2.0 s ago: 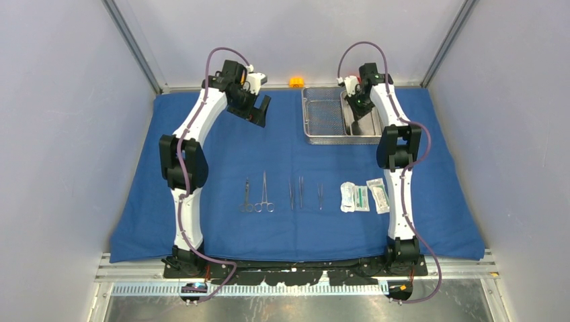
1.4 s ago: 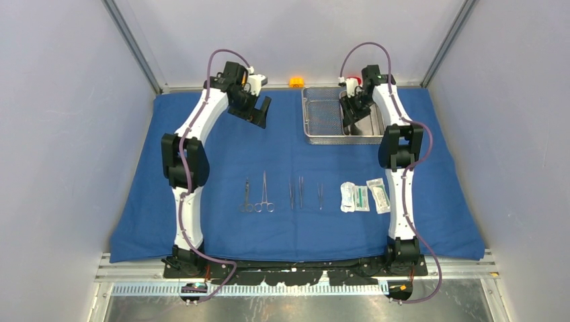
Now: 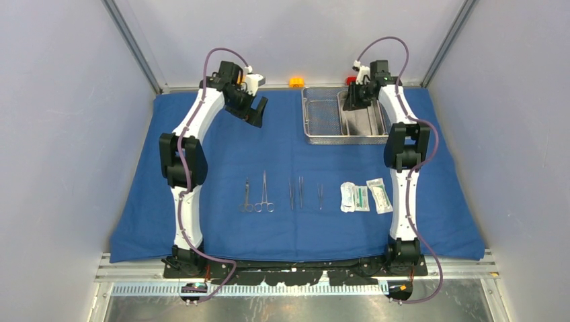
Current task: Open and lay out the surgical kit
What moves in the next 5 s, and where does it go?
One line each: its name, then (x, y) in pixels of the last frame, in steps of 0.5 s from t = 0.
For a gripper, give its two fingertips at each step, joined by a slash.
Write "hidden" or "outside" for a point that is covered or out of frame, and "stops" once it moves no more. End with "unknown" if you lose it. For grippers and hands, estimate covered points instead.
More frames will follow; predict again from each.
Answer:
robot's left gripper: (244, 116)/(261, 125) (244, 116)/(262, 125) (245, 116)/(262, 125) (245, 116)/(262, 125) (245, 116)/(262, 125) (245, 116)/(262, 125) (243, 115)/(262, 123) (250, 113)/(268, 119) (255, 115)/(272, 120) stops
robot's right gripper: (343, 109)/(347, 109) (339, 113)/(343, 113) (337, 115)/(341, 114) (337, 115)/(340, 114) (340, 113)/(342, 113) (341, 113)/(342, 113) (346, 111)/(346, 111) (354, 98)/(354, 98) (341, 103)/(349, 102) (340, 109)/(347, 109) (341, 113)/(346, 112)

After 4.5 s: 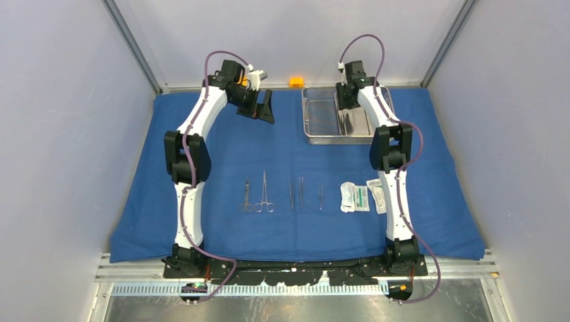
steel tweezers: (342, 120) (342, 120) (343, 120) (345, 120) (349, 115) (355, 101) (334, 105) (313, 109) (306, 116) stops
robot's left gripper: (257, 118)/(274, 121) (258, 118)/(275, 121) (259, 120)/(275, 122) (260, 118)/(276, 119) (262, 114)/(278, 115) (265, 112)/(281, 112) (271, 104)/(286, 105) (277, 105)/(291, 106) (289, 119)/(303, 120) (295, 118)/(307, 119) (301, 115)/(310, 116)
robot's right gripper: (340, 109)/(347, 108) (341, 113)/(346, 112) (344, 112)/(346, 112) (346, 112)/(346, 112) (352, 109)/(352, 109) (360, 88)/(360, 88) (340, 86)/(340, 86) (314, 101)/(314, 101) (307, 105)/(307, 105) stops

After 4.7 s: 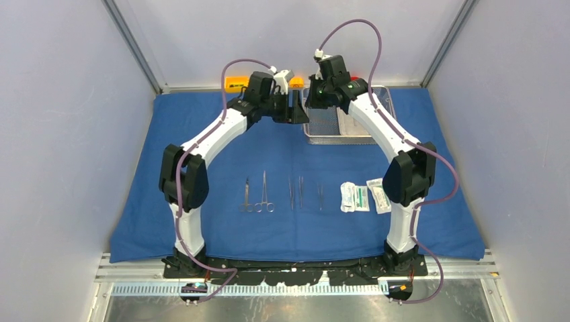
steel tweezers: (306, 117) (305, 118) (305, 119) (301, 122) (297, 128) (302, 155) (307, 179) (309, 191) stops
robot's left gripper: (297, 119)/(309, 120) (304, 113)/(311, 114) (305, 115)/(310, 115) (305, 115)/(308, 116) (303, 121)/(304, 121) (304, 146)/(305, 146) (314, 179)/(316, 179) (310, 187)/(312, 187) stops
robot's right gripper: (307, 105)/(307, 105) (306, 105)/(306, 105) (306, 105)/(306, 105) (305, 105)/(305, 105) (303, 106)/(306, 106) (323, 96)/(331, 96) (347, 108)/(356, 108) (351, 113)/(360, 113) stops

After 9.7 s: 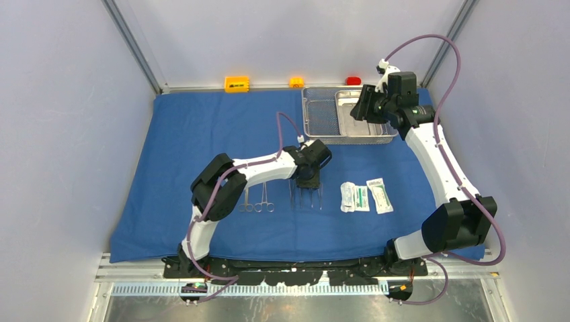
robot's left gripper: (308, 187)/(315, 187) (309, 186)/(315, 186) (308, 178)/(316, 179) (306, 150)/(315, 152) (308, 137)/(316, 139) (308, 142)/(317, 144) stops
robot's right gripper: (353, 113)/(364, 114) (353, 113)/(365, 115) (354, 110)/(366, 111) (349, 102)/(359, 101) (350, 100)/(356, 100) (349, 110)/(355, 109) (352, 110)/(353, 110) (352, 107)/(355, 107) (352, 102)/(357, 102) (357, 108)/(362, 108) (363, 107)/(370, 109)

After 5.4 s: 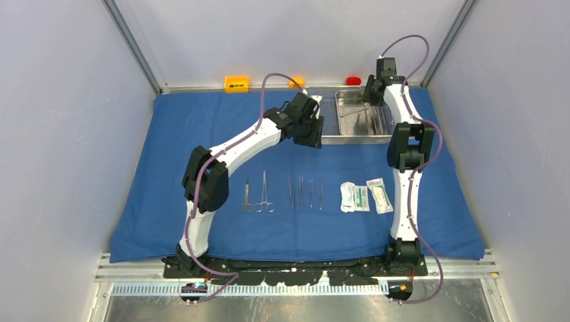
thin steel instrument: (354, 112) (354, 112) (354, 112) (354, 112) (354, 113) (356, 111) (356, 111) (358, 109) (360, 105) (361, 105) (364, 100)
robot's left gripper: (312, 145)/(320, 146) (312, 144)/(320, 146) (311, 144)/(320, 146) (310, 144)/(319, 145) (309, 144)/(317, 145) (308, 145)/(317, 145) (308, 144)/(316, 145) (305, 143)/(316, 144) (303, 142)/(316, 143) (303, 139)/(316, 141) (330, 111)/(341, 116)
robot's right gripper: (364, 102)/(370, 104) (360, 107)/(367, 109) (359, 108)/(365, 110) (357, 104)/(364, 106) (360, 101)/(365, 103) (357, 101)/(359, 102) (358, 102)/(358, 102) (358, 102)/(358, 102) (362, 91)/(362, 91) (360, 94)/(360, 94) (361, 87)/(361, 87)

